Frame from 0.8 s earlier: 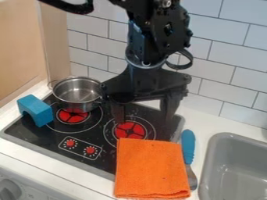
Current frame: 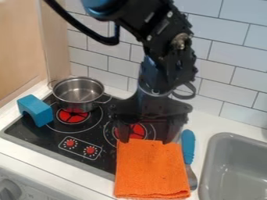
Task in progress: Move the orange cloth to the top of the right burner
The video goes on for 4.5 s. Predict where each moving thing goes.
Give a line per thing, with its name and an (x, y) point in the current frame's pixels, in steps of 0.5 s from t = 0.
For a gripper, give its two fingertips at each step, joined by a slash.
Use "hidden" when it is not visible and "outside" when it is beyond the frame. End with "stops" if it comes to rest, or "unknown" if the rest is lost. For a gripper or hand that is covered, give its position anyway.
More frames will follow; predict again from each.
orange cloth: (151, 169) (151, 169) (151, 169) (152, 166) (151, 154) (149, 132) (148, 125) (144, 120) (142, 119) (141, 119)
black robot gripper: (124, 142)/(166, 143) (122, 152)/(162, 153) (119, 162)/(157, 162) (119, 162)/(156, 162) (120, 150)/(155, 149) (120, 129)/(152, 129) (120, 122)/(151, 122) (114, 114)/(146, 114) (113, 91)/(145, 90) (113, 70)/(146, 68)

